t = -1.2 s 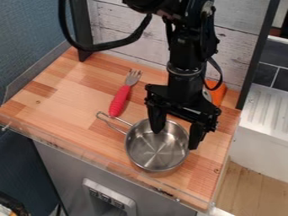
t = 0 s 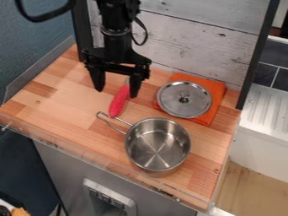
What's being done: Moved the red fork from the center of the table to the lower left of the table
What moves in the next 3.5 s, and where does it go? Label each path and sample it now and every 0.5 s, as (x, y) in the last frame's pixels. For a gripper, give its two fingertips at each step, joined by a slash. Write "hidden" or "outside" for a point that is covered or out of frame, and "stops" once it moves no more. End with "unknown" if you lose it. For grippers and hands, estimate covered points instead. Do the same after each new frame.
fork with red handle: (124, 93) (124, 93) (124, 93) (121, 92) (99, 89) (58, 87) (45, 92) (49, 92)
black robot gripper: (99, 91)/(133, 97) (105, 95)/(133, 101) (110, 99)/(134, 104) (109, 99)/(128, 103) (88, 95)/(104, 98) (47, 92)/(62, 97) (32, 97)/(46, 102) (36, 96)/(49, 101)

